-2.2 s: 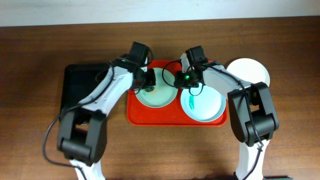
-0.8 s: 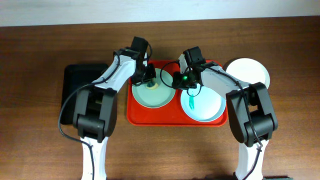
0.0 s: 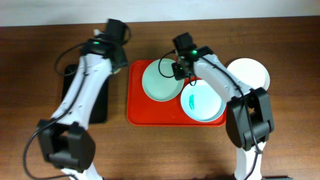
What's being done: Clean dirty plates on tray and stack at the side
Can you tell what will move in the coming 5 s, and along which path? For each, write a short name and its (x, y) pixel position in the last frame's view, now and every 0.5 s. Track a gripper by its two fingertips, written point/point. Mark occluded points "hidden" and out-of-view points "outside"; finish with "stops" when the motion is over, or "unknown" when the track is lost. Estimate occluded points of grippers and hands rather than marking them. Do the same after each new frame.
pale green plate: (163, 80) (158, 66) (188, 61) (224, 59) (247, 77) stops
light blue plate: (203, 101) (203, 101) (203, 101) (203, 101) (203, 101) (203, 101) (202, 102) (202, 103) (200, 103) (190, 97) (175, 89)
green and yellow sponge: (115, 68) (84, 71) (85, 72) (86, 73) (88, 74) (88, 74) (89, 74) (89, 74) (91, 74) (118, 75) (148, 79)
robot's left gripper: (112, 63)/(112, 63) (79, 66)/(79, 66) (80, 66)/(80, 66) (83, 69)/(83, 69) (85, 70)/(85, 70) (85, 70)/(85, 70) (86, 70)/(86, 70) (86, 70)/(86, 70) (87, 69)/(87, 69) (107, 67)/(107, 67) (155, 76)/(155, 76)
robot's right gripper: (182, 73)/(182, 73) (159, 53)/(159, 53) (173, 60)/(173, 60) (251, 64)/(252, 64) (265, 84)/(272, 89) (239, 66)/(256, 72) (204, 94)/(222, 86) (209, 103)/(222, 97) (210, 109)/(222, 106) (212, 97)/(213, 97) (192, 88)/(192, 88)

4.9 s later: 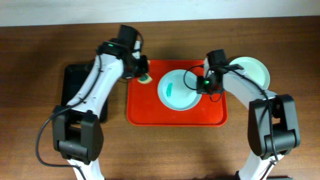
light blue plate: (179, 90) (162, 88) (160, 89) (159, 89) (159, 89) (158, 90) (155, 91) (155, 91) (155, 89) (161, 80) (167, 69)
green and yellow sponge: (145, 76) (157, 85) (155, 87) (155, 91) (156, 95) (154, 94) (143, 77) (142, 78) (136, 83) (101, 84) (84, 92)
robot's left gripper: (144, 72)/(144, 72) (158, 80)/(158, 80) (155, 82)/(155, 82) (156, 86)/(156, 86) (148, 80)/(148, 80) (151, 94)/(151, 94) (136, 75)/(136, 75) (155, 80)/(155, 80) (138, 79)/(138, 79) (98, 67)/(98, 67) (83, 87)/(83, 87)
robot's right gripper: (200, 90)/(200, 90) (182, 85)/(182, 85) (179, 88)/(180, 88) (179, 88)/(179, 88) (178, 88)/(178, 88) (178, 88)/(178, 88) (176, 89)/(176, 89) (176, 89)/(176, 89) (175, 88)/(175, 88) (183, 77)/(183, 77) (181, 54)/(181, 54)

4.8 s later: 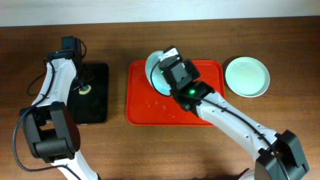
light blue plate: (165, 73) (170, 64) (174, 68) (173, 80) (242, 66) (246, 75) stops
green and yellow sponge: (84, 89) (85, 97) (82, 93) stops
robot's left gripper: (82, 84)/(82, 84) (82, 92)/(94, 85) (78, 88)/(98, 75) stops
robot's right gripper: (183, 62)/(183, 62) (176, 53)/(176, 53) (171, 57)/(171, 57) (181, 64)/(181, 64) (263, 74)/(263, 74) (266, 75)/(274, 81) (251, 81)/(272, 94) (221, 106)/(246, 107) (225, 110)/(252, 111) (221, 118)/(248, 110) (221, 110)/(248, 104)

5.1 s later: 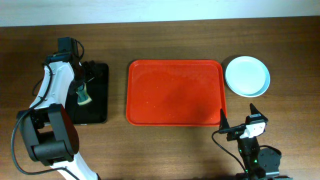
robot's left gripper: (78, 87)/(98, 74) (78, 87)/(98, 74) (78, 87)/(98, 74) (78, 87)/(98, 74) (70, 75)/(91, 61) (78, 89)/(105, 86) (79, 108)/(107, 107) (76, 114)/(104, 111) stops

